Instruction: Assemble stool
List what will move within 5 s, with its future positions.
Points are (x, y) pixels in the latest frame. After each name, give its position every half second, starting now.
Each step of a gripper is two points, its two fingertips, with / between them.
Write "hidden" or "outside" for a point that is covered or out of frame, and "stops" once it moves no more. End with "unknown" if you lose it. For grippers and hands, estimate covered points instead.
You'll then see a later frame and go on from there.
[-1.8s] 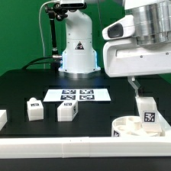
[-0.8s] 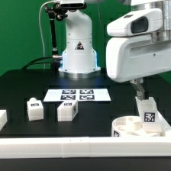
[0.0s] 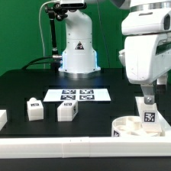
white stool leg: (149, 115) (149, 115) (148, 116) (148, 116) (147, 115) (149, 115) (150, 115) (151, 115) (152, 116) (153, 116) (155, 117)
gripper: (152, 102)/(160, 94) (154, 105)/(154, 97) (151, 109)/(151, 101) (150, 108)/(151, 103) (146, 108)/(153, 103) (145, 107)/(157, 104) (143, 106)/(159, 104) (143, 106)/(162, 106) (145, 104)/(162, 106) (147, 104)/(161, 107) (150, 104)/(158, 108)

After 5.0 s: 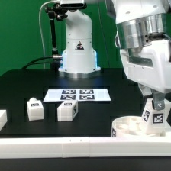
gripper: (150, 104)/(158, 108) (155, 104)/(158, 108) (160, 103)/(156, 108) (163, 103)/(157, 108) (160, 97)/(156, 107) (140, 91)/(145, 98) (140, 91)/(145, 99) (114, 93)/(129, 97) (106, 98)/(132, 97) (80, 98)/(109, 100) (71, 100)/(99, 102)

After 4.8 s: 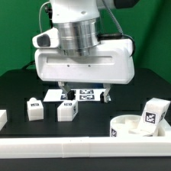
white stool leg: (68, 110) (68, 110) (68, 110) (68, 110) (68, 110) (68, 110) (68, 110) (68, 110) (68, 110) (67, 110) (76, 101)
gripper: (73, 99)/(101, 101) (58, 104)/(86, 107) (48, 105)/(76, 107) (49, 103)/(76, 104) (49, 102)/(75, 103) (48, 107)/(74, 107) (51, 110)/(76, 109) (53, 112)/(79, 112) (55, 115)/(80, 114) (61, 115)/(74, 115) (67, 108)/(80, 108)

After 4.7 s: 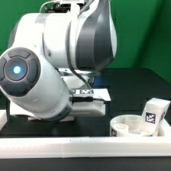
white stool leg: (67, 110) (80, 98) (85, 97) (93, 96) (99, 95) (106, 95) (110, 98) (113, 100) (117, 103) (121, 104) (121, 108)
gripper: (61, 115)/(74, 115) (75, 100)/(88, 101) (77, 102)/(91, 104) (86, 93)/(102, 94) (92, 91)/(108, 91) (97, 89)/(115, 88) (102, 88)/(120, 87) (111, 94)/(128, 92) (109, 97)/(126, 96) (113, 98)/(130, 97) (112, 102)/(129, 101)

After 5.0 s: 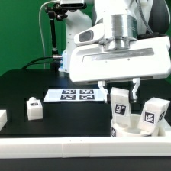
white stool leg: (121, 108) (118, 110) (117, 110) stops
gripper: (112, 102)/(129, 101) (111, 102)/(128, 101) (101, 97)/(134, 95) (95, 89)/(129, 87) (94, 95)/(128, 93) (94, 95)/(127, 92) (94, 96)/(128, 92) (92, 99)/(121, 91) (103, 100)/(122, 92) (103, 103)/(118, 93) (111, 107)/(124, 96)

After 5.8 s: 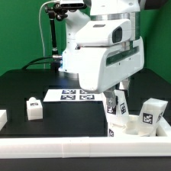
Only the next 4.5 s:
white stool leg: (151, 117) (148, 118) (148, 119) (149, 118) (151, 118) (153, 118) stops
white stool leg: (116, 109) (115, 109) (115, 109) (116, 110) (118, 110) (122, 110) (123, 110) stops
round white stool seat: (132, 129) (130, 129) (129, 130) (130, 130) (134, 129) (136, 129) stops
gripper: (114, 104)/(121, 99) (108, 104)/(121, 100) (106, 104)/(122, 101) (106, 103)/(123, 102) (108, 103)/(123, 104) (113, 102)/(124, 105) (116, 101)/(123, 105) (116, 99)/(125, 107) (117, 95)/(131, 103) (114, 96)/(140, 101)

